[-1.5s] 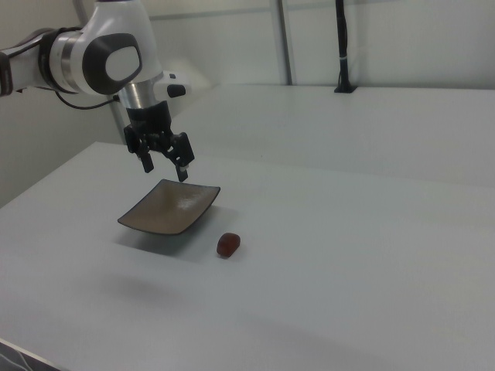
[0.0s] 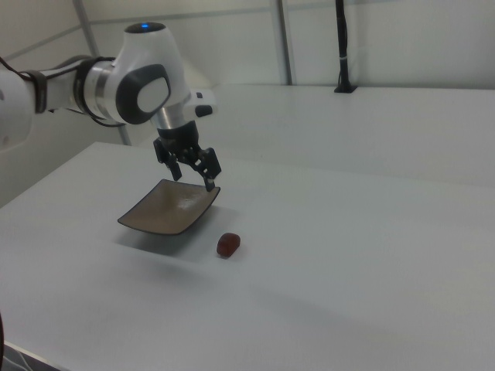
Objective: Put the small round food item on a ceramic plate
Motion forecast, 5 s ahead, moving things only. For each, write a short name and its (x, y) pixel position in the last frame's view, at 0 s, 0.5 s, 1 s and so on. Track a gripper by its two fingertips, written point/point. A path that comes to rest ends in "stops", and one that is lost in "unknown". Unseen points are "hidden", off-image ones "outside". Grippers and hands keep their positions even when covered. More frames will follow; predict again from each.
small reddish-brown food item: (228, 245) (228, 245) (228, 245) (228, 245) (230, 239) (230, 230) (214, 211) (197, 193) (172, 198) (166, 207) (163, 211)
gripper: (211, 189)/(180, 179) (230, 216)/(201, 206) (237, 239)/(208, 232) (242, 245)/(215, 238) (236, 246)/(223, 243) (241, 232)/(230, 229) (230, 205)/(218, 202) (204, 195)/(193, 192) (179, 201)/(169, 197) (184, 208)/(160, 199) (186, 197)/(161, 189)

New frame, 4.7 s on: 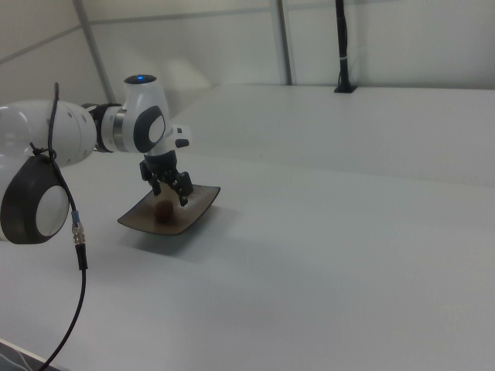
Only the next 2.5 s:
gripper: (185, 205)/(161, 195) (186, 195)/(161, 190) (195, 195)/(164, 194) (184, 201)/(153, 201) (180, 202)/(147, 197) (179, 200)/(146, 193)

